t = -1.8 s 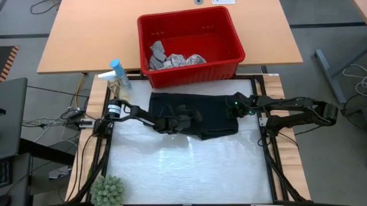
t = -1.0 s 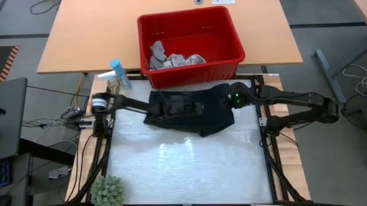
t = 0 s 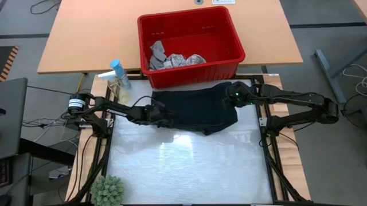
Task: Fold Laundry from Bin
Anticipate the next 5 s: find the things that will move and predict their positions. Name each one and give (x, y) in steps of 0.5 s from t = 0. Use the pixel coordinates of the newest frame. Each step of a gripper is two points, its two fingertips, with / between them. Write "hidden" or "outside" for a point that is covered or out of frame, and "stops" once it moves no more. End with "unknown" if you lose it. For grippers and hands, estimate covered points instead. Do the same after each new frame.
robot's left gripper: (167, 115)/(167, 115) (174, 118)/(174, 118) (186, 116)/(186, 116) (207, 111)/(207, 111) (225, 132)/(225, 132) (222, 124)/(222, 124) (204, 104)/(204, 104) (209, 107)/(209, 107) (213, 112)/(213, 112) (218, 119)/(218, 119) (221, 123)/(221, 123)
robot's right gripper: (226, 102)/(226, 102) (216, 98)/(217, 98) (213, 97)/(214, 97) (217, 94)/(217, 93) (217, 93)/(218, 93) stops

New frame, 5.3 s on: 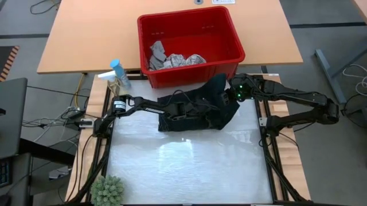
robot's left gripper: (214, 111)/(214, 111) (214, 115)/(214, 115) (214, 118)/(214, 118) (211, 105)/(211, 105) (201, 94)/(201, 94) (203, 93)/(203, 93) (203, 94)/(203, 94) (196, 91)/(196, 91) (178, 106)/(178, 106) (183, 111)/(183, 111) (197, 111)/(197, 111)
robot's right gripper: (220, 94)/(220, 93) (220, 95)/(220, 94) (219, 96)/(219, 96) (219, 95)/(219, 95) (219, 96)/(219, 95) (218, 97)/(219, 96) (214, 98)/(214, 98) (214, 97)/(214, 96) (214, 95)/(215, 95) (214, 95)/(214, 95) (210, 97)/(210, 97)

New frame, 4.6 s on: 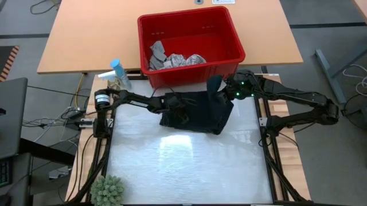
dark garment: (198, 109) (197, 110) (196, 111) (196, 111) (195, 110) (193, 111) (191, 112) (189, 112) (190, 112) (191, 113) (194, 114)
robot's left gripper: (185, 112)/(185, 112) (199, 110)/(199, 110) (209, 100)/(209, 100) (202, 95)/(202, 95) (200, 99)/(200, 99) (200, 98)/(200, 98) (195, 91)/(195, 91) (172, 91)/(172, 91) (177, 99)/(177, 99) (159, 112)/(159, 112) (173, 121)/(173, 121)
robot's right gripper: (212, 96)/(213, 95) (210, 97)/(210, 97) (210, 97)/(211, 97) (212, 95)/(213, 95) (213, 93)/(213, 93) (208, 96)/(208, 96) (202, 99)/(203, 98) (203, 99)/(203, 99) (204, 100)/(204, 100) stops

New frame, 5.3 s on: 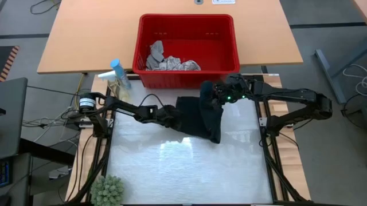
robot's left gripper: (181, 124)/(181, 124) (183, 122)/(183, 122) (184, 121)/(184, 121) (184, 121)/(184, 121) (185, 120)/(185, 120) (185, 120)/(185, 120) (185, 119)/(185, 119) (183, 118)/(183, 118) (183, 104)/(183, 104) (192, 120)/(192, 120) (183, 131)/(183, 131)
robot's right gripper: (202, 103)/(202, 103) (189, 111)/(190, 111) (185, 114)/(185, 114) (182, 114)/(183, 111) (179, 107)/(180, 103) (192, 105)/(193, 99) (199, 114)/(199, 114) (199, 121)/(199, 121) (196, 113)/(196, 113) (202, 104)/(202, 104) (197, 114)/(197, 114)

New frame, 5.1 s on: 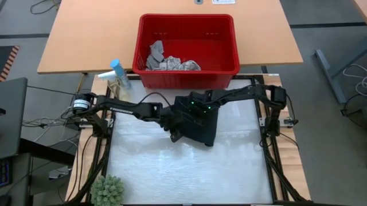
dark garment: (195, 118) (195, 118) (195, 118) (194, 116) (196, 116) (196, 116) (197, 116) (197, 117) (195, 119) (195, 136) (192, 142)
robot's left gripper: (182, 131)/(182, 131) (176, 132)/(176, 132) (181, 127)/(181, 127) (180, 127)/(180, 127) (181, 119)/(181, 119) (183, 114)/(183, 114) (182, 114)/(182, 114) (182, 116)/(182, 116) (180, 120)/(180, 120) (180, 143)/(180, 143) (177, 151)/(177, 151)
robot's right gripper: (197, 115)/(198, 115) (198, 112)/(198, 112) (184, 103)/(184, 103) (182, 98)/(182, 98) (185, 96)/(185, 96) (190, 95)/(190, 95) (194, 126)/(194, 126) (201, 135)/(201, 135) (207, 123)/(208, 122) (215, 132)/(216, 132) (221, 152)/(223, 149)

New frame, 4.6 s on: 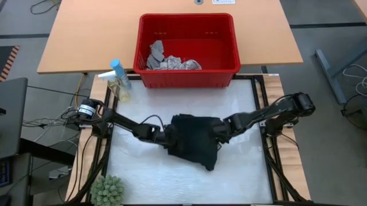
dark garment: (194, 140) (192, 142) (189, 144) (186, 145) (184, 143) (177, 138) (173, 137) (171, 136) (161, 131) (150, 126) (150, 126)
robot's left gripper: (180, 146)/(180, 146) (176, 152)/(176, 152) (170, 148)/(170, 148) (174, 125)/(174, 125) (169, 126)/(169, 126) (155, 128)/(155, 128) (158, 121)/(158, 121) (169, 137)/(169, 137) (147, 129)/(147, 129) (156, 115)/(156, 115) (172, 123)/(172, 123)
robot's right gripper: (218, 137)/(218, 137) (220, 149)/(222, 147) (207, 141)/(208, 139) (204, 134)/(204, 133) (204, 134)/(204, 134) (204, 134)/(204, 134) (205, 131)/(205, 131) stops

